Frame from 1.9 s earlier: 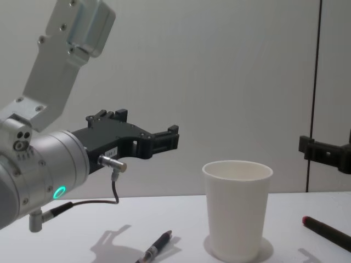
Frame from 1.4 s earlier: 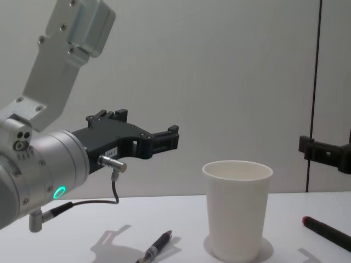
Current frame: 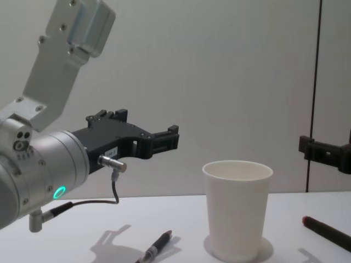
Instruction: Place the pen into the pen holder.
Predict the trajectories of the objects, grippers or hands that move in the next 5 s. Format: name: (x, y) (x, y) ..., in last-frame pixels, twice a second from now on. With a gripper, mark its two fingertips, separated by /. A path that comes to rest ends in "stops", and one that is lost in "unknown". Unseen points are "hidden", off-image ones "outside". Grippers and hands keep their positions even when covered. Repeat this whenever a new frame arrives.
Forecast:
right gripper: (303, 144)/(350, 135) (303, 144)/(350, 135) (303, 144)/(350, 135) (303, 144)/(350, 135) (298, 152)/(348, 141) (311, 171)/(350, 160) (319, 178)/(350, 168) (323, 176)/(350, 168) (325, 178)/(350, 171) (318, 193)/(350, 185) (310, 208)/(350, 200)

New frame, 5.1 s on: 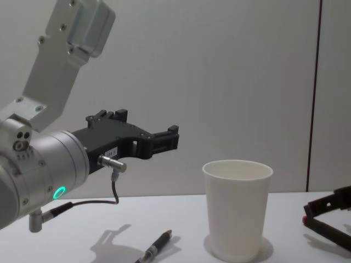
black marker with red ends: (338, 238) (338, 238) (338, 238) (338, 238) (339, 238) (339, 238) (338, 230) (334, 212) (325, 170) (315, 119) (292, 98)
right gripper: (309, 211)/(350, 203) (305, 221)/(350, 212) (304, 227)/(350, 219) (307, 228)/(347, 221) (314, 228)/(338, 222) (320, 227)/(330, 224) (318, 219)/(327, 215) (312, 199)/(321, 195) (301, 155)/(310, 152) (290, 103)/(299, 100) (266, 80)/(275, 77)

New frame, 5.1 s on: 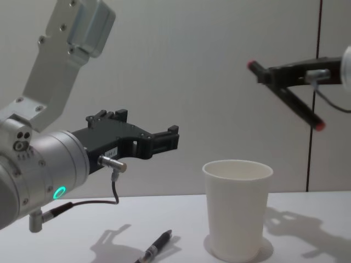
black marker with red ends: (286, 95) (267, 90) (247, 85) (228, 80) (224, 97) (219, 115) (218, 134) (218, 154) (217, 163) (216, 169) (215, 176)
white paper cup: (237, 209) (237, 209) (237, 209) (237, 209) (237, 209) (238, 209) (236, 209) (233, 208) (229, 207) (225, 206) (221, 204)
right gripper: (261, 77)/(270, 74) (242, 70)/(252, 66) (223, 62)/(233, 59) (204, 55)/(215, 51) (202, 72)/(213, 67) (198, 90)/(209, 85) (193, 101)/(209, 96) (189, 106)/(211, 100) (202, 81)/(231, 74) (218, 47)/(256, 41) (235, 13)/(280, 7)

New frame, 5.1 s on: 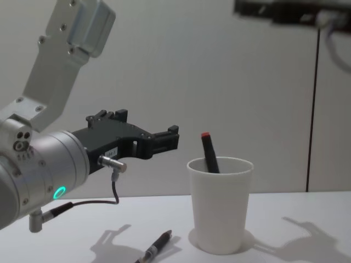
left gripper: (122, 115)/(174, 133) (122, 115)/(174, 133) (122, 115)/(174, 133) (122, 115)/(174, 133) (122, 115)/(174, 133) (122, 115)/(174, 133) (122, 115)/(174, 133) (122, 115)/(174, 133) (124, 118)/(176, 136) (130, 125)/(180, 144) (122, 164)/(174, 180)
right gripper: (238, 7)/(285, 0) outside outside outside outside outside outside (298, 69)/(348, 64) (302, 127)/(350, 120) (303, 144)/(350, 135) (303, 144)/(350, 135)

